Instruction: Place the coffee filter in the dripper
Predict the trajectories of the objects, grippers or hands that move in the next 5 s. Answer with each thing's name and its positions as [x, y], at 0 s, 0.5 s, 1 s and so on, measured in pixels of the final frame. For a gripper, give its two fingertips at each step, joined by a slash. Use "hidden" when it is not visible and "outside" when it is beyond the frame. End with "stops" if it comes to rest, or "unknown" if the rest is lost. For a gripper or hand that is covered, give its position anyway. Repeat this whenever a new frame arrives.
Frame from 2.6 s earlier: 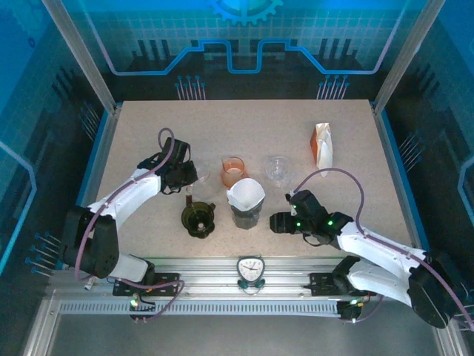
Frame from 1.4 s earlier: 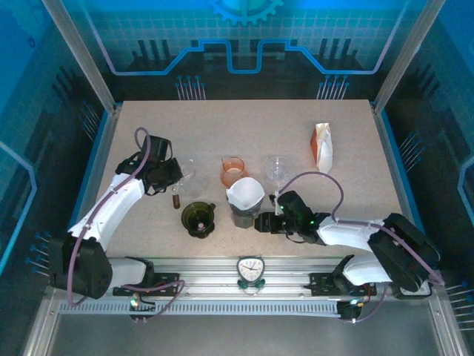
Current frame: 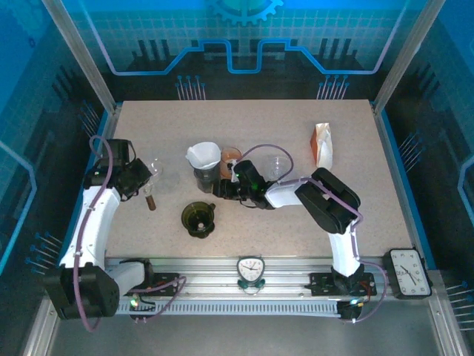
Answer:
clear glass server with wooden handle: [163, 177] [168, 171] [174, 165] [210, 186] [241, 207] [248, 212] stops
robot's left gripper: [143, 177]/[144, 177] [147, 177]/[147, 177] [150, 165]/[151, 165] [202, 178]/[203, 178] [236, 200]/[236, 200] [239, 204]/[240, 204] [233, 195]/[249, 198] [185, 204]/[202, 201] [178, 224]/[188, 220] [184, 223]/[186, 222] [187, 221]/[188, 220]
robot's right gripper: [213, 190]/[219, 190] [218, 197]/[226, 198] [238, 201]/[247, 201] [274, 191]/[285, 191] [283, 198]/[296, 198] [284, 200]/[298, 201] [281, 201]/[298, 201] [274, 199]/[291, 198] [274, 198]/[290, 197] [275, 198]/[291, 197] [282, 197]/[298, 197]

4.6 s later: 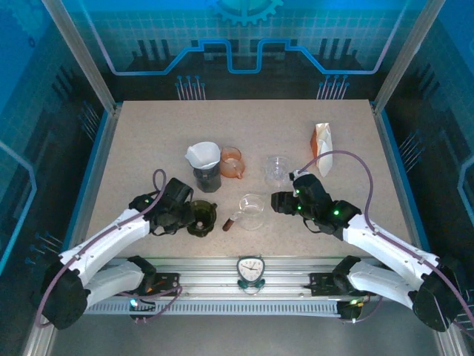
clear glass server with wooden handle: [250, 212] [250, 212] [250, 212] [243, 213] stops
dark green dripper: [200, 218] [200, 218] [220, 194] [224, 195] [233, 198] [240, 200] stops
robot's left gripper: [187, 220]/[188, 220] [187, 220]/[188, 220] [205, 195]/[206, 194] [210, 194]/[211, 193] [220, 196]/[221, 196] [226, 198]/[227, 198] [227, 196]/[228, 196] [228, 196]/[231, 196] [215, 189]/[238, 186] [199, 193]/[222, 190] [198, 199]/[221, 197]
robot's right gripper: [275, 197]/[292, 196] [284, 199]/[300, 200] [281, 203]/[296, 204] [266, 212]/[280, 210] [271, 205]/[286, 205] [281, 207]/[297, 207] [283, 207]/[299, 207] [284, 208]/[301, 208] [286, 206]/[304, 207] [297, 167]/[315, 169] [312, 152]/[326, 154]

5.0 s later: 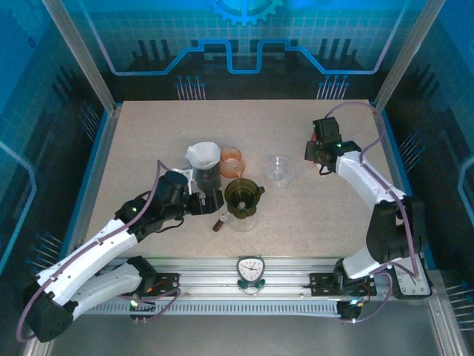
white paper coffee filter: [324, 158] [324, 158] [325, 158] [326, 159] [311, 164] [287, 173] [266, 181] [257, 184] [248, 184] [243, 186] [242, 188]
robot's right gripper: [312, 152]/[326, 154] [315, 161]/[325, 162] [317, 160]/[320, 160] [320, 161]/[320, 161] [320, 173]/[321, 173] [305, 176]/[306, 176] [268, 188]/[269, 188] [259, 191]/[259, 191] [251, 195]/[251, 195] [248, 201]/[248, 201] [244, 205]/[246, 203]

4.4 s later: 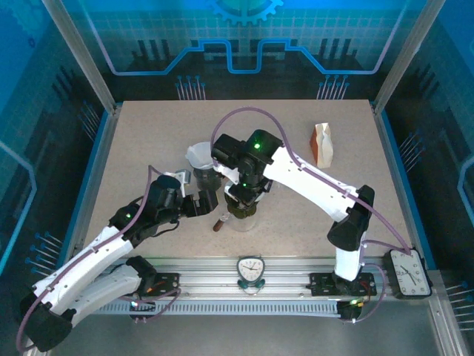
robot's left gripper: [193, 201]/[216, 197] [194, 202]/[216, 198] [198, 202]/[219, 197] [211, 188]/[225, 185] [217, 192]/[227, 191] stops
robot's right gripper: [248, 199]/[248, 199] [245, 205]/[246, 204] [244, 206]/[252, 197] [250, 203]/[262, 192] [256, 194]/[272, 185] [255, 186]/[265, 182] [257, 190]/[260, 188] [256, 190]/[260, 188] [247, 188]/[266, 180] [242, 193]/[260, 184] [241, 196]/[259, 187]

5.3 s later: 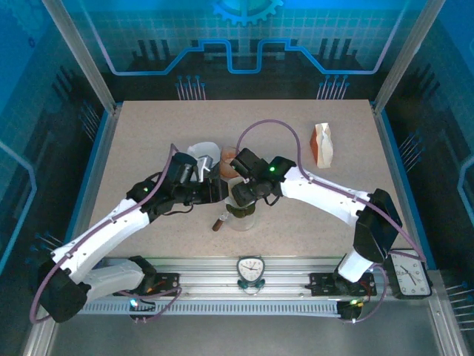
clear glass server with wooden handle: [239, 213] [239, 213] [239, 212] [238, 212] [238, 212] [238, 212] [238, 212] [238, 212] [238, 212] [230, 212] [219, 211]
dark green dripper: [241, 197] [241, 197] [241, 197] [241, 197] [241, 197] [241, 197] [241, 197] [241, 197] [241, 197] [232, 196] [220, 195]
white paper coffee filter: [241, 192] [241, 192] [240, 192] [240, 192] [240, 192] [240, 192] [240, 191] [240, 191] [240, 191] [231, 191] [219, 190]
robot's left gripper: [218, 192]/[229, 191] [221, 193]/[227, 192] [222, 193]/[227, 192] [223, 192]/[226, 192] [223, 192]/[226, 192] [223, 193]/[226, 192] [216, 190]/[227, 189] [196, 186]/[217, 183] [183, 188]/[204, 184] [179, 187]/[201, 184] [174, 187]/[195, 184]
robot's right gripper: [241, 196]/[259, 187] [241, 196]/[259, 187] [241, 196]/[258, 187] [242, 193]/[260, 184] [254, 188]/[273, 180] [257, 184]/[276, 177] [273, 191]/[293, 186] [273, 215]/[287, 213] [261, 216]/[270, 215] [253, 215]/[260, 215] [239, 215]/[246, 214]

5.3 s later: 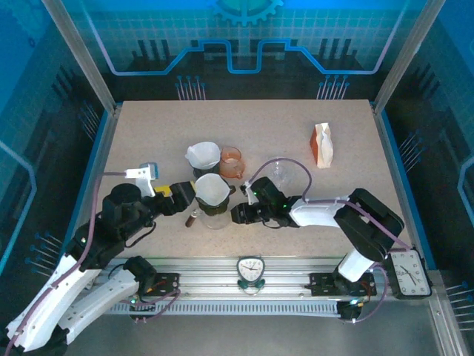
clear glass server with wooden handle: [213, 211] [201, 209] [194, 207] stops
dark green dripper: [213, 195] [200, 193] [192, 191] stops
orange glass pitcher: [232, 162] [232, 162] [232, 162] [232, 162] [232, 162] [232, 162] [232, 163] [233, 163] [239, 176] [244, 190] [249, 208]
white paper coffee filter: [212, 189] [198, 187] [189, 185] stops
robot's right gripper: [232, 216]/[238, 215] [219, 216]/[225, 214] [212, 211]/[218, 210] [220, 211]/[230, 210] [258, 182]/[274, 181] [245, 154]/[260, 152] [234, 152]/[245, 150] [239, 154]/[244, 153] [245, 159]/[246, 159] [256, 182]/[257, 182] [258, 197]/[260, 196]

